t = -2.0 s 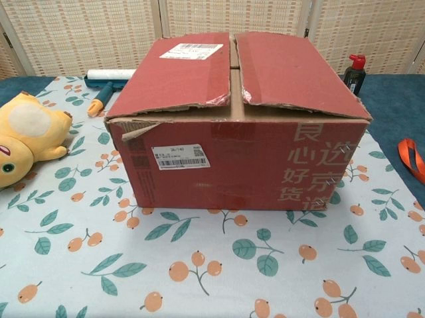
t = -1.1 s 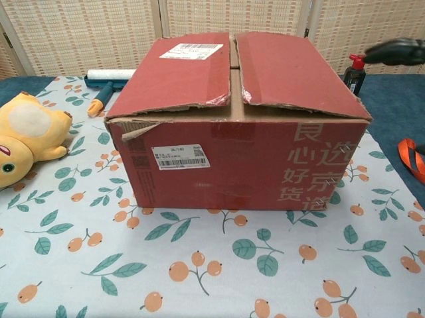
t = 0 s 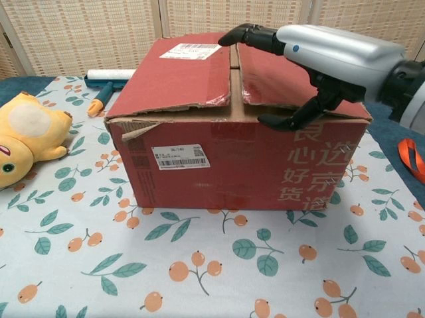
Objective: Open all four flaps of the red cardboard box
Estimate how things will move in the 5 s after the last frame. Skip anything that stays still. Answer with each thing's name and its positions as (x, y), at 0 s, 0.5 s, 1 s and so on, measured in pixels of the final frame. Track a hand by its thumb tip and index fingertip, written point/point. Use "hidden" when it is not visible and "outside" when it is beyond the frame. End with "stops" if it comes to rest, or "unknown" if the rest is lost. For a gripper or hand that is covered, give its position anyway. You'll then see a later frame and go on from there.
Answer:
red cardboard box: (238, 121) (238, 121) (238, 119) (248, 114) (244, 120) stops
left robot hand: outside outside outside outside outside outside (45, 120)/(64, 44) (109, 124)/(122, 52) (145, 116)/(150, 43) (169, 116)/(172, 47) (177, 111)/(181, 47)
right robot hand: (258, 119)/(218, 43) (251, 105)/(212, 33) (237, 89)/(201, 12) outside outside outside outside outside outside outside outside

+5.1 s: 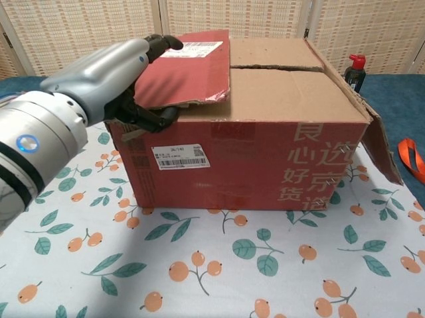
red cardboard box: (243, 121) (243, 120) (235, 115) (231, 117) (238, 123) (238, 123) (238, 123) (238, 123) (238, 123) (238, 111) (238, 114)
left robot hand: (177, 109)/(183, 47) (180, 99)/(183, 21) (123, 54)/(111, 0) (57, 39)/(27, 0) (41, 53)/(3, 0) outside outside outside outside outside outside
right robot hand: outside outside outside outside outside outside (314, 74)/(286, 27) (292, 72)/(265, 33) (279, 58)/(256, 17) (276, 0)/(258, 0) outside

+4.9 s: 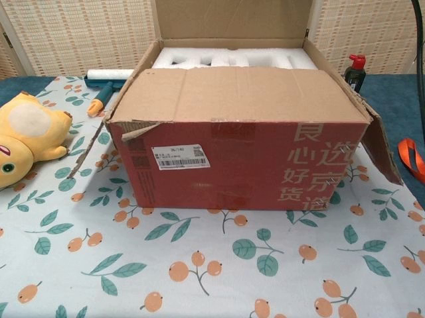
red cardboard box: (238, 111) (238, 123) (238, 123) (238, 123) (238, 123) (238, 123) (238, 121) (238, 114) (239, 105) (237, 107) (237, 136)
right robot hand: outside outside (265, 13)/(256, 0) (287, 30)/(283, 2) (276, 33)/(267, 11) (267, 44)/(258, 28) (268, 28)/(258, 19) (272, 0)/(259, 0) outside outside (365, 27)/(367, 17)

